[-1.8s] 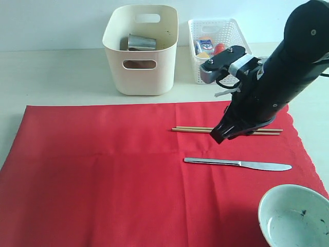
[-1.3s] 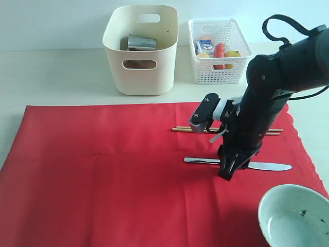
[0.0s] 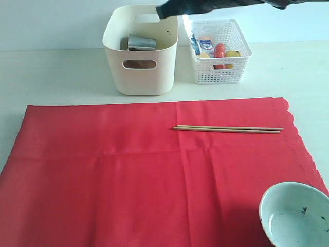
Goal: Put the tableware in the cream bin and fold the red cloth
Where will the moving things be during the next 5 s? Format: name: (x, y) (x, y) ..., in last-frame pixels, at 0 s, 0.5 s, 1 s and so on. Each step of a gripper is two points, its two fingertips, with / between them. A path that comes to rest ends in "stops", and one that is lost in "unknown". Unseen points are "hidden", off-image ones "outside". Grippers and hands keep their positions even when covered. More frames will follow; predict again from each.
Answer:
robot's right gripper: (174, 1)/outside outside outside (163, 4)/outside (197, 55)/(198, 55) (217, 104)/(217, 104) (225, 113)/(225, 113) (257, 93)/(257, 93) (229, 91)/(245, 84) (208, 126)/(219, 114) (211, 126)/(221, 113)

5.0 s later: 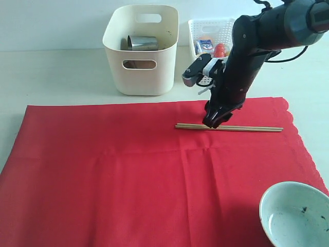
pair of wooden chopsticks: (229, 128) (230, 129) (238, 129) (213, 76) (176, 17) (160, 20) (149, 40) (145, 47) stops
pale green ceramic bowl: (299, 218) (299, 218) (299, 218) (299, 218) (299, 218) (299, 218) (299, 218) (299, 218) (299, 218) (293, 214) (279, 203)
robot's right gripper: (211, 126)/(221, 113) (219, 136)/(226, 125) (226, 129)/(228, 124) (203, 74)/(207, 70) outside outside outside outside (303, 47)/(304, 46) (310, 187)/outside (309, 198)/outside

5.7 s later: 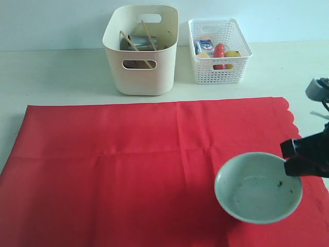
pair of wooden chopsticks: (145, 47) (145, 47) (145, 47) (145, 47) (145, 47) (158, 39) (161, 37) stops
pale green ceramic bowl: (258, 188) (234, 76) (211, 20) (159, 11) (139, 16) (144, 45) (146, 51) stops
robot's right gripper: (291, 173)/(293, 173) (265, 73)/(267, 73) (243, 5)/(245, 6) (187, 3)/(188, 3) (163, 6)/(164, 7) (157, 6)/(171, 13) (157, 7)/(171, 13) (214, 2)/(214, 2) (237, 72)/(238, 72) (234, 127)/(234, 127) (188, 186)/(188, 186)

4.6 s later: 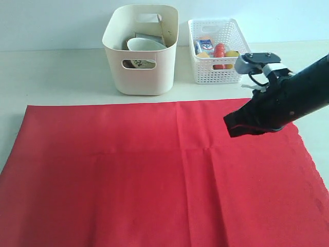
red scalloped cloth: (162, 178) (162, 178) (161, 178) (157, 177) (152, 177) (143, 174) (132, 169) (178, 172) (188, 176) (188, 174) (192, 172)
robot's left gripper: outside outside (10, 167)/(44, 156) (15, 183)/(62, 174) (38, 180)/(40, 180) outside (76, 104)/(78, 105) (190, 113)/(192, 114) (226, 118)/(268, 144) (141, 138)/(142, 138) (140, 160)/(141, 160)
robot's right gripper: (229, 134)/(229, 134) (183, 188)/(183, 188) (178, 187)/(178, 187) (178, 186)/(178, 186) (177, 186)/(177, 186) (170, 170)/(170, 170) (172, 146)/(172, 146) (279, 43)/(279, 43) (288, 45)/(288, 45) (205, 117)/(205, 117) (249, 71)/(249, 71)

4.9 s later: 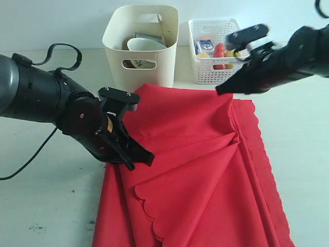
red scalloped cloth: (190, 172) (202, 174) (205, 175) (205, 174) (230, 170) (261, 165) (279, 162) (303, 160) (310, 156) (304, 137) (301, 111)
robot's left gripper: (139, 162)/(140, 162) (186, 189)/(187, 189) (260, 206)/(261, 207) (154, 155)/(155, 155) (63, 155)/(64, 155) (51, 162)/(52, 163) (53, 160)/(53, 161) (51, 162)/(52, 162) (51, 162)/(52, 162) (50, 164)/(50, 165) (46, 170)/(46, 170)
robot's right gripper: (233, 90)/(233, 90) (269, 29)/(269, 29) (274, 42)/(274, 42) (204, 106)/(204, 106) (220, 147)/(220, 147) (312, 136)/(312, 136) (253, 127)/(254, 127) (312, 146)/(312, 145) outside (311, 136)/(311, 136) (308, 94)/(308, 94)

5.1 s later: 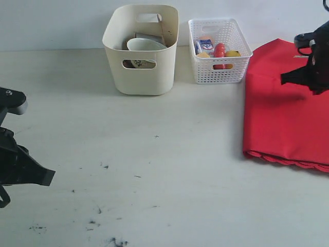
red scalloped cloth: (300, 105) (300, 105) (297, 89) (296, 86) (296, 83) stops
robot's left gripper: (46, 170)/(46, 170) (44, 170)/(45, 171) (42, 173)/(43, 174) (42, 173)/(42, 173) (41, 170)/(42, 171) (8, 125)/(9, 125) outside outside outside outside outside
robot's right gripper: (319, 90)/(319, 90) outside outside outside (307, 87)/(307, 87) outside (328, 25)/(328, 25) stops

